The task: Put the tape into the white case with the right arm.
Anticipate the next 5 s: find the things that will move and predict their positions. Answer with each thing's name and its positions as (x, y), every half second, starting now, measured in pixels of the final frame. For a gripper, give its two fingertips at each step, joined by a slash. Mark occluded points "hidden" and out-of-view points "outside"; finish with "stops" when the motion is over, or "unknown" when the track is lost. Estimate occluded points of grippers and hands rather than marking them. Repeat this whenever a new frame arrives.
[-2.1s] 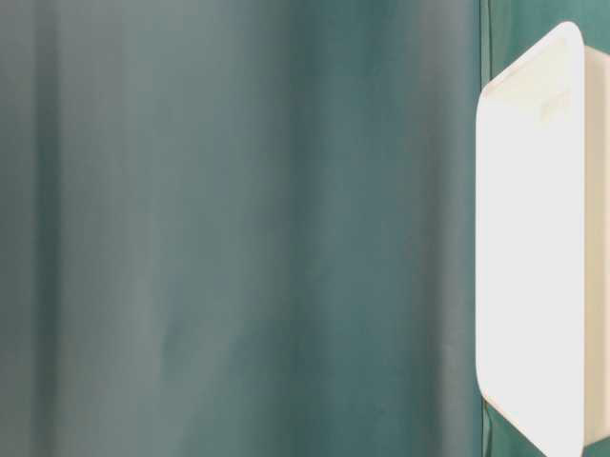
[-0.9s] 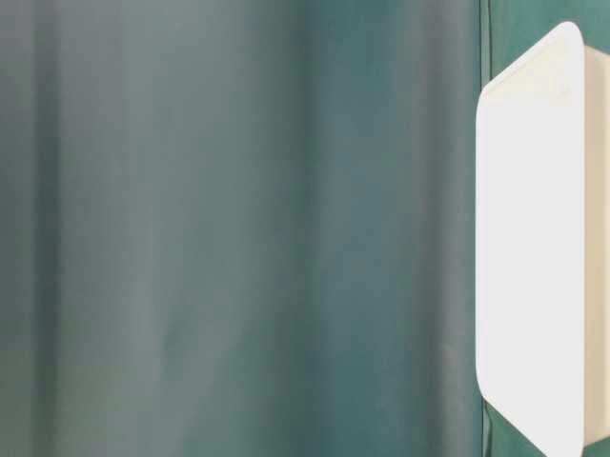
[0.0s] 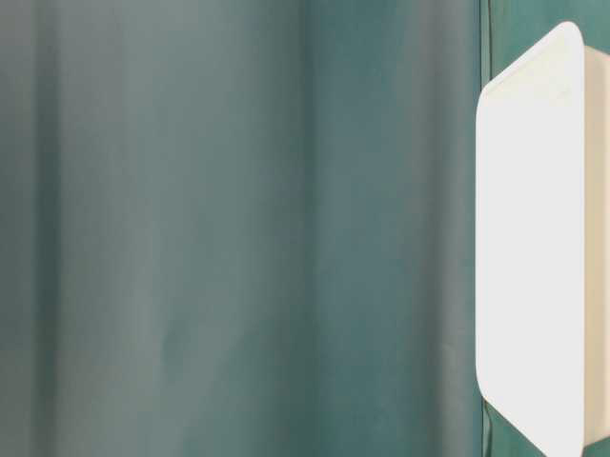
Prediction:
robot's right gripper: outside outside outside outside/(467, 37) outside/(565, 305) outside outside outside outside outside outside

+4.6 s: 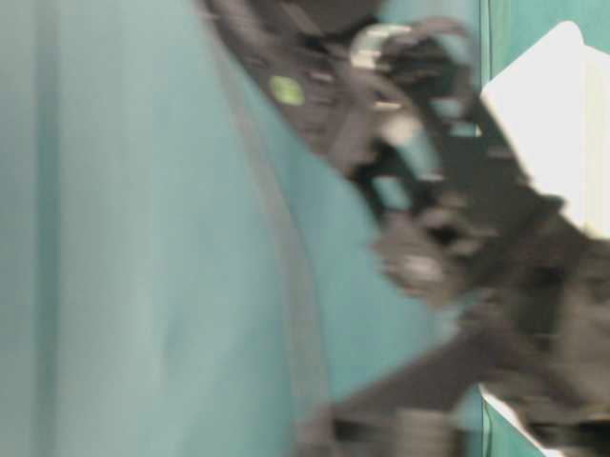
robot's right gripper: outside outside outside (491, 382)/(484, 377) (474, 352)/(468, 347) (488, 366)/(453, 334) (469, 270)/(437, 252) (486, 95)/(453, 102) outside outside outside

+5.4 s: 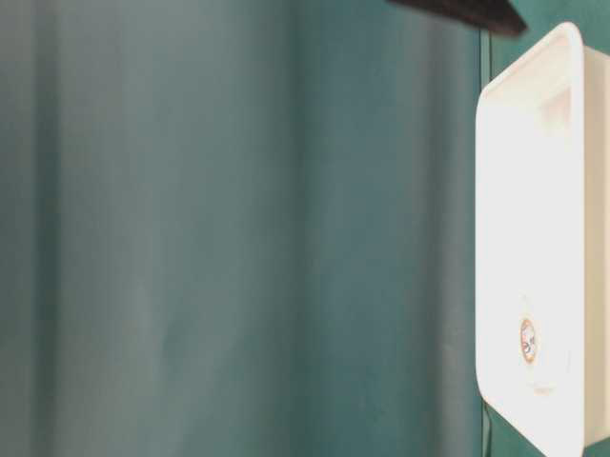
yellow tape roll: hidden hidden hidden hidden hidden hidden hidden (586, 320) (559, 301) (516, 270) (517, 258)
robot's right gripper: outside/(525, 22) outside/(559, 190) outside/(602, 285) outside outside outside outside outside (600, 305)/(591, 304) (525, 278)/(520, 275) (526, 267)/(521, 264)

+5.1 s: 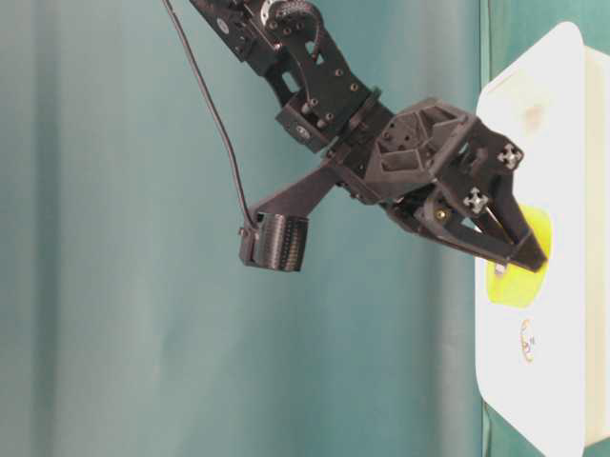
yellow tape roll: (518, 256) (573, 251) stops
robot's right gripper: (528, 264)/(522, 262) (550, 266)/(513, 248) (551, 263)/(514, 246) (512, 121)/(479, 122) outside outside outside outside outside outside outside

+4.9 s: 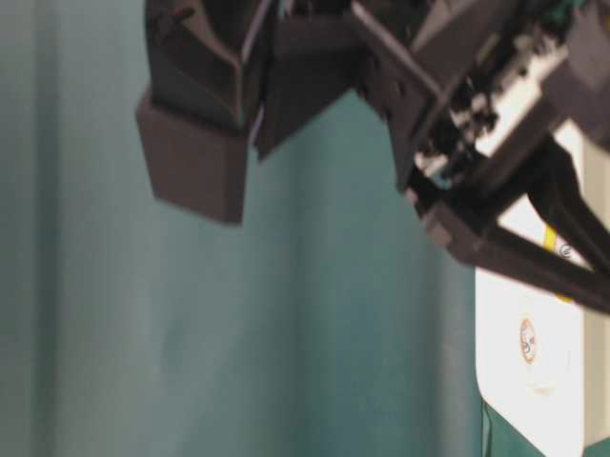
teal green tape roll: hidden hidden hidden hidden hidden hidden hidden hidden (546, 302) (526, 285) (494, 258)
robot's right gripper: outside outside outside outside outside outside outside outside (553, 323)/(545, 320) (477, 278)/(473, 275) (464, 251)/(461, 247)

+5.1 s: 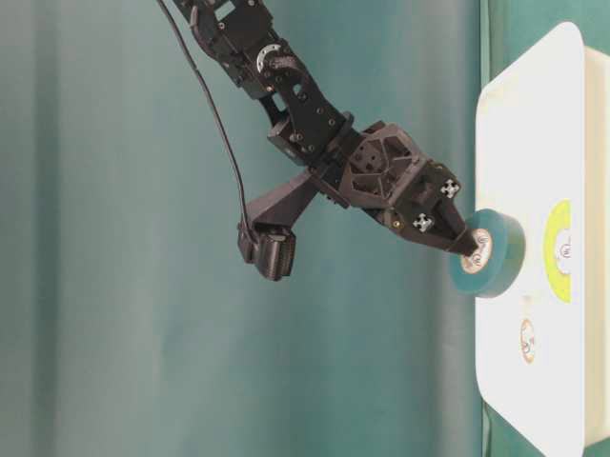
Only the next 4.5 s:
teal green tape roll: (488, 253) (510, 249) (529, 250) stops
robot's right gripper: (465, 251)/(462, 248) (474, 254)/(459, 239) (489, 240)/(459, 214) (476, 119)/(448, 108) outside/(456, 1) outside outside outside outside outside/(571, 48)

